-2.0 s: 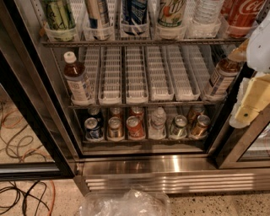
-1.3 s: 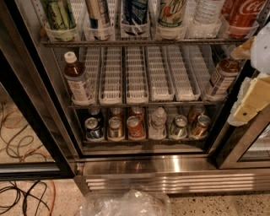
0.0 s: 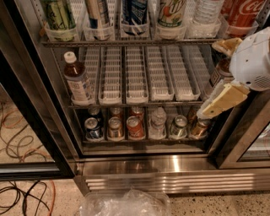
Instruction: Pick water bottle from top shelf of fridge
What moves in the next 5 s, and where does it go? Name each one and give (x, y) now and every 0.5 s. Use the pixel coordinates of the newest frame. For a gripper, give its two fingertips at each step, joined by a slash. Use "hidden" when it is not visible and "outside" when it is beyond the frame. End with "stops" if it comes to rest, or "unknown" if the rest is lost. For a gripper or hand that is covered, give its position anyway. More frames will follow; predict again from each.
robot gripper: (199, 116)/(213, 45) (189, 112)/(215, 47) (168, 113)/(209, 61) (154, 111)/(204, 70) (154, 104)/(208, 65) (147, 119)/(197, 84) (151, 130)/(198, 96) (148, 125)/(197, 95) (146, 121)/(197, 93) (141, 122)/(197, 99) (145, 121)/(207, 103)

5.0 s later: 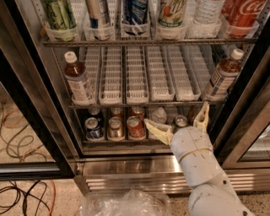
robot gripper: (145, 121)/(207, 103) (147, 110)/(212, 95) (156, 95)/(229, 85) (157, 91)/(230, 81) (161, 78)/(238, 72) (163, 69)/(244, 64) (161, 65)/(244, 59) (165, 61)/(247, 60) (167, 59)/(252, 56) (169, 57)/(258, 52) (169, 52)/(258, 46)

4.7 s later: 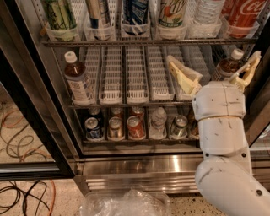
robot gripper: (169, 57)/(259, 52) (169, 49)/(258, 42) (170, 43)/(258, 35) (172, 37)/(257, 29) (184, 29)/(244, 23) (191, 23)/(235, 20) (189, 24)/(237, 20) (189, 21)/(235, 16) (185, 14)/(233, 8) (188, 8)/(235, 2) (189, 4)/(233, 0)

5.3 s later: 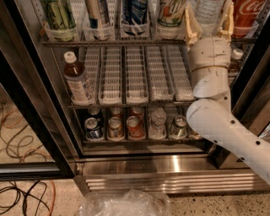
clear plastic water bottle: (208, 9) (208, 9) (210, 8) (211, 8) (212, 7) (212, 7) (212, 7) (212, 6) (212, 4) (213, 0) hidden
robot gripper: (188, 3)/(230, 0) (188, 1)/(231, 0) (189, 0)/(233, 0) (191, 0)/(235, 0) (194, 0)/(237, 0) (196, 0)/(233, 0) stops

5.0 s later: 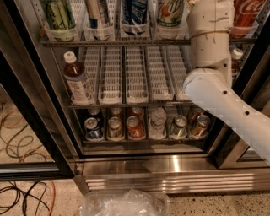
clear plastic water bottle: hidden hidden hidden hidden hidden (218, 16) (211, 24) (210, 26) (205, 32) (205, 38) (205, 44)
robot gripper: (196, 0)/(231, 0) (197, 0)/(232, 0) (202, 0)/(238, 0) (202, 3)/(239, 1) (201, 6)/(240, 3) (199, 14)/(238, 7) (192, 30)/(231, 17) (190, 33)/(231, 17) (184, 41)/(227, 21) (185, 48)/(228, 27) (185, 54)/(228, 32)

